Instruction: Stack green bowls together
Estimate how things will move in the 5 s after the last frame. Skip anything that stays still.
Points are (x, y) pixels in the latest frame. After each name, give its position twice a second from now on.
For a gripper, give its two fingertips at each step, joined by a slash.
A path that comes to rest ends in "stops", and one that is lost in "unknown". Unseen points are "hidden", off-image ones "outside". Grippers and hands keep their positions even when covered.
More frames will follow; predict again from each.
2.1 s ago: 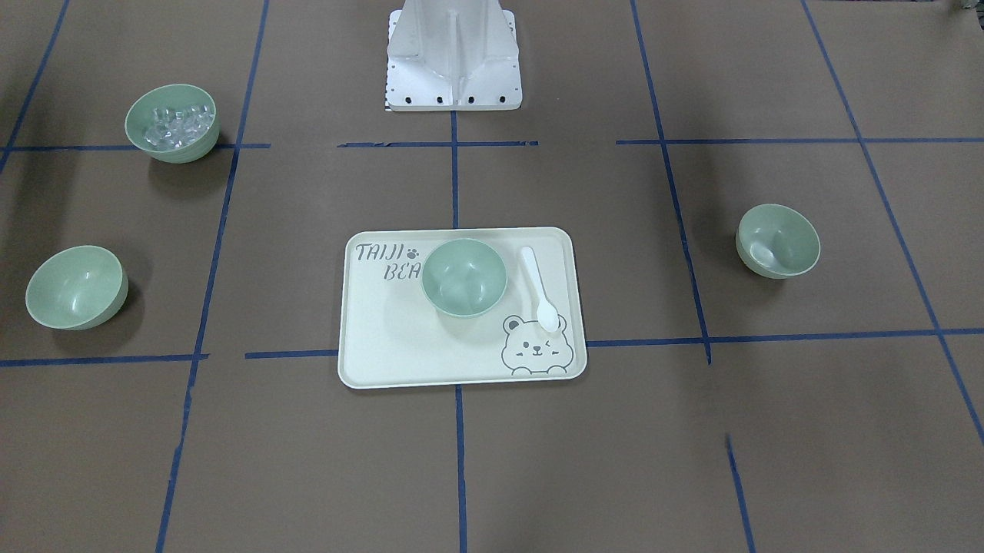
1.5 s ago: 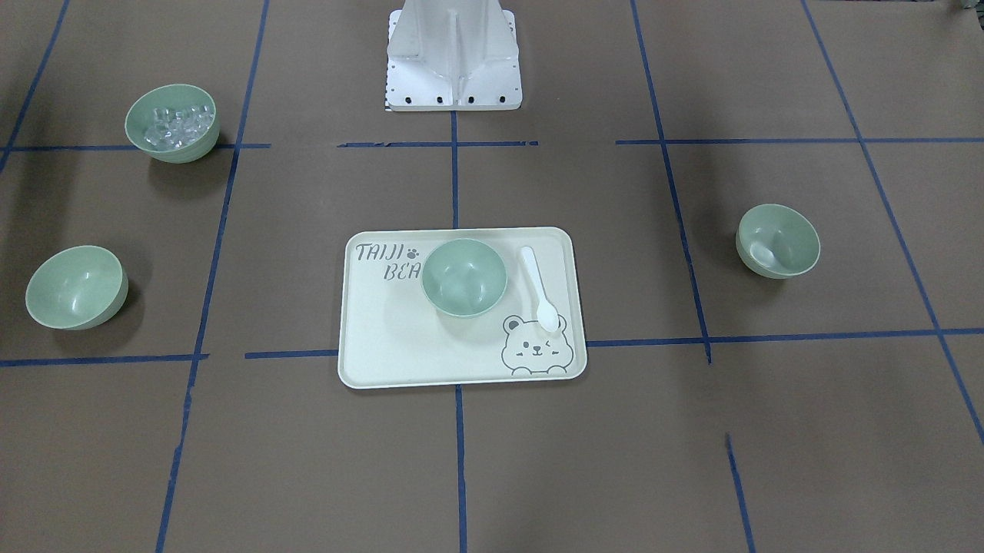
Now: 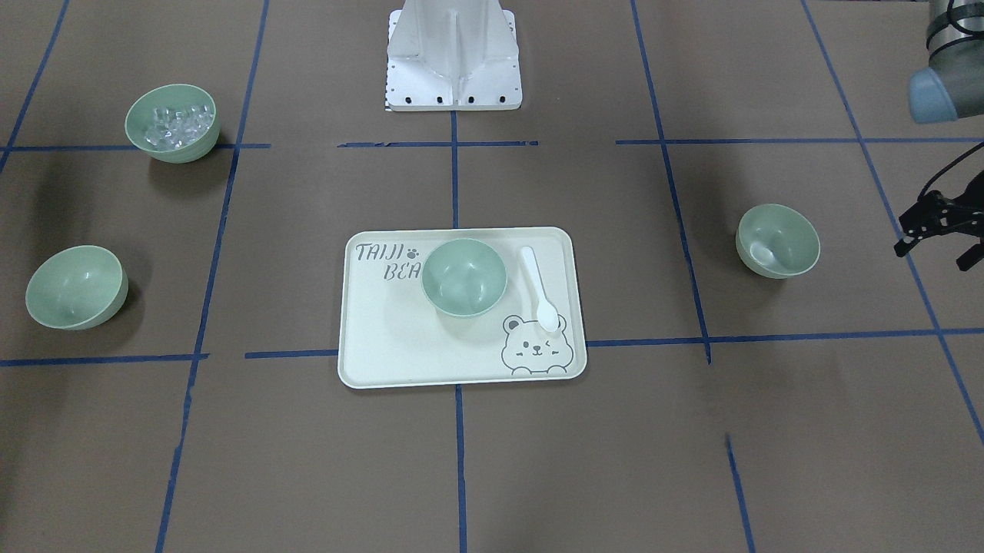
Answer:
empty green bowl: (778, 241) (778, 241) (767, 246) (705, 257) (589, 273) (497, 284) (482, 279) (467, 273) stops
robot's left gripper: (932, 267)/(877, 256) (836, 262)/(802, 258) (804, 260)/(801, 259) (777, 260)/(775, 259) (681, 298)/(678, 298) (527, 284)/(525, 284) (504, 271)/(502, 272) (521, 270)/(502, 270) (672, 288)/(613, 276) (969, 284)/(898, 264) outside

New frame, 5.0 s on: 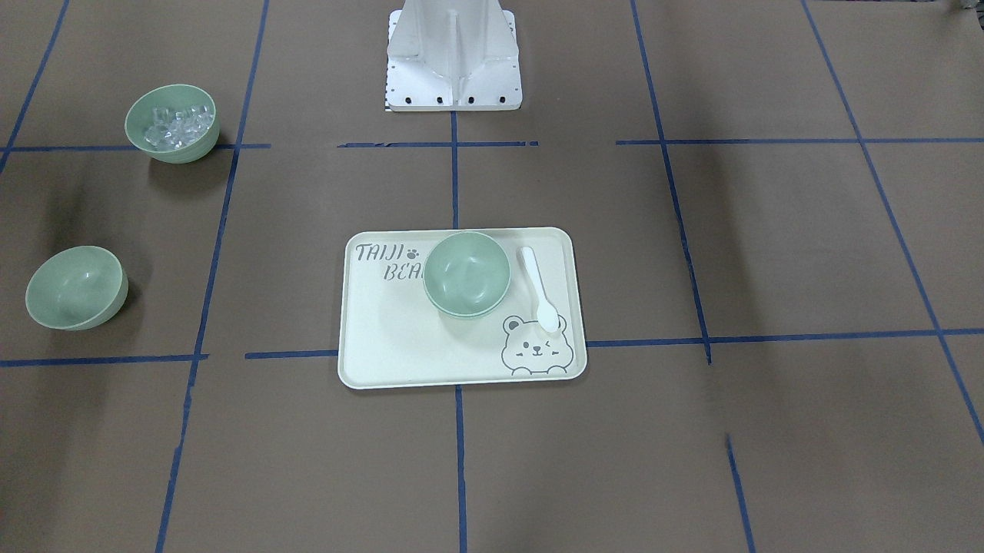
empty green bowl: (77, 287) (83, 289) (89, 291) (142, 302) (261, 307) (405, 284) (466, 265) (472, 263) (467, 270) stops
robot's right gripper: outside (41, 297)/outside (41, 302)/(26, 305) (74, 314)/(72, 314) (228, 321)/(226, 321) (369, 295)/(367, 296) (431, 264)/(428, 265) (429, 264)/(427, 264) (426, 273)/(416, 274) (406, 290)/(351, 294) (197, 339)/(123, 357)

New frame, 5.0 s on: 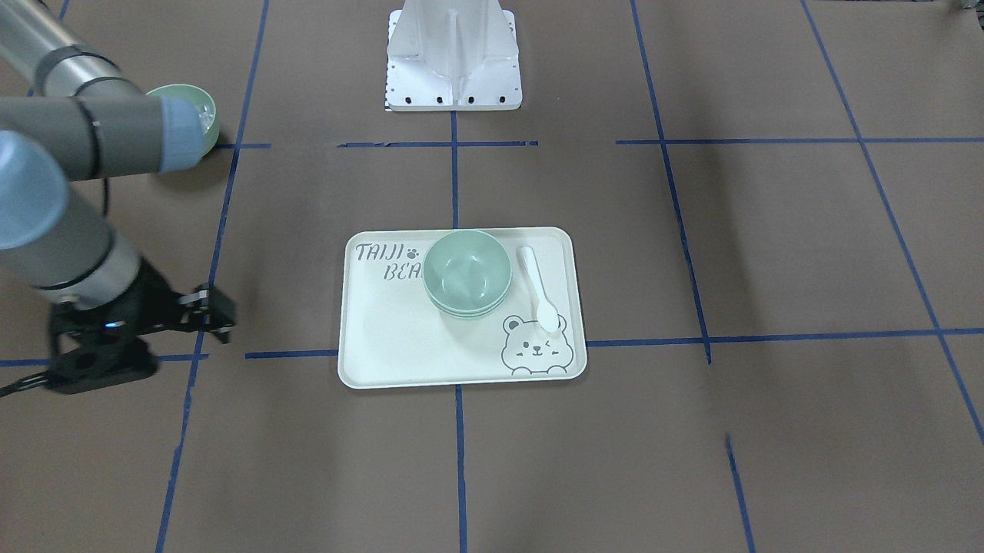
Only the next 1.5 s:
robot's right gripper: (178, 340)/(103, 359) outside outside outside

